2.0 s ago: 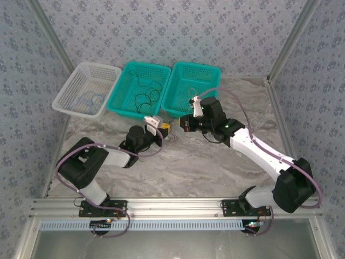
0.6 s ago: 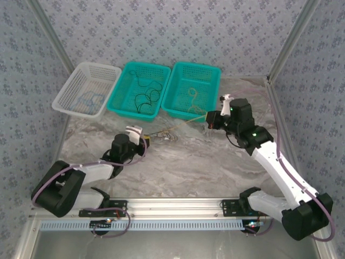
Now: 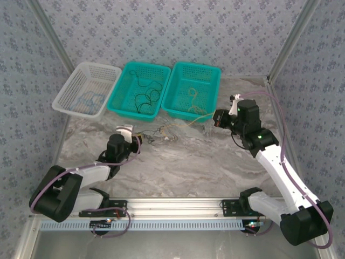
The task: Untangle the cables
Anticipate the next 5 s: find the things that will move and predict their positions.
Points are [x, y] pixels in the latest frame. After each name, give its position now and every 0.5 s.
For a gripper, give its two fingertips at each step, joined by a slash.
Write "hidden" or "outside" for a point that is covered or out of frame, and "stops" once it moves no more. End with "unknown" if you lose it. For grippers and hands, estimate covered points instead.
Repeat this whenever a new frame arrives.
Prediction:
yellow cable: [183, 125] [208, 131] [221, 132] [212, 122] [201, 104] [199, 96] [198, 103] hidden hidden hidden hidden
black cable: [150, 135] [131, 137] [119, 138] [124, 137] [135, 136] [147, 133] [154, 129] [158, 127] [162, 125] [163, 123] [165, 122]
robot's left gripper: [140, 136]/[140, 136] [129, 138]/[129, 138] [112, 144]/[112, 144] [122, 143]/[122, 143] [137, 137]/[137, 137] [145, 134]/[145, 134] [153, 128]/[153, 128] [156, 123]/[156, 123] [158, 122]/[158, 122] [160, 122]/[160, 122] [161, 116]/[161, 116]
robot's right gripper: [215, 113]/[215, 113] [225, 115]/[226, 115] [240, 119]/[241, 119] [214, 105]/[215, 105] [202, 78]/[203, 78] [199, 64]/[207, 64] [184, 99]/[199, 95] [175, 124]/[183, 120] [167, 128]/[172, 123] [166, 128]/[171, 123] [170, 123]/[171, 123]

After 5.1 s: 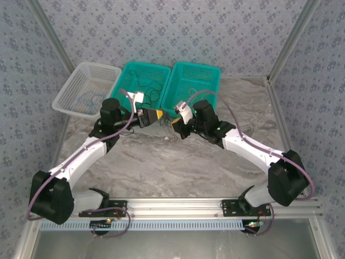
black cable: [165, 122] [169, 124] [169, 127] [181, 135] [187, 139] [191, 140] [191, 140] [191, 139] [193, 132] [191, 128] [182, 122]
robot's left gripper: [160, 113]/[162, 113] [150, 120]/[160, 121] [147, 129]/[158, 131] [154, 139]/[165, 140] [164, 141]/[173, 139] [177, 134]/[183, 134] [177, 137]/[183, 137] [180, 135]/[183, 135] [167, 135]/[167, 135] [141, 123]/[141, 123] [137, 111]/[137, 111]
robot's right gripper: [172, 124]/[172, 124] [179, 122]/[180, 122] [177, 124]/[177, 124] [189, 145]/[189, 145] [195, 147]/[196, 147] [199, 147]/[199, 147] [200, 146]/[200, 146] [201, 144]/[202, 145] [220, 132]/[221, 132] [240, 136]/[240, 136] [227, 128]/[227, 128]

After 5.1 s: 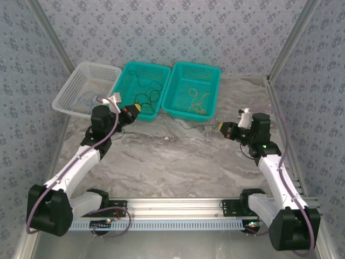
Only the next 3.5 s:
black cable: [180, 120] [155, 109] [139, 101] [139, 104] stops
robot's left gripper: [138, 106]/[138, 106] [129, 94]/[129, 94] [122, 90]/[126, 88] [104, 99]/[122, 94] [82, 138]/[100, 129] [91, 134]/[108, 128] [97, 128]/[115, 125] [93, 127]/[112, 123]
robot's right gripper: [219, 126]/[220, 126] [173, 102]/[173, 102] [148, 85]/[153, 84] [179, 90]/[196, 89] [227, 113]/[245, 117] [236, 123]/[254, 127] [231, 121]/[249, 122] [226, 127]/[245, 126]

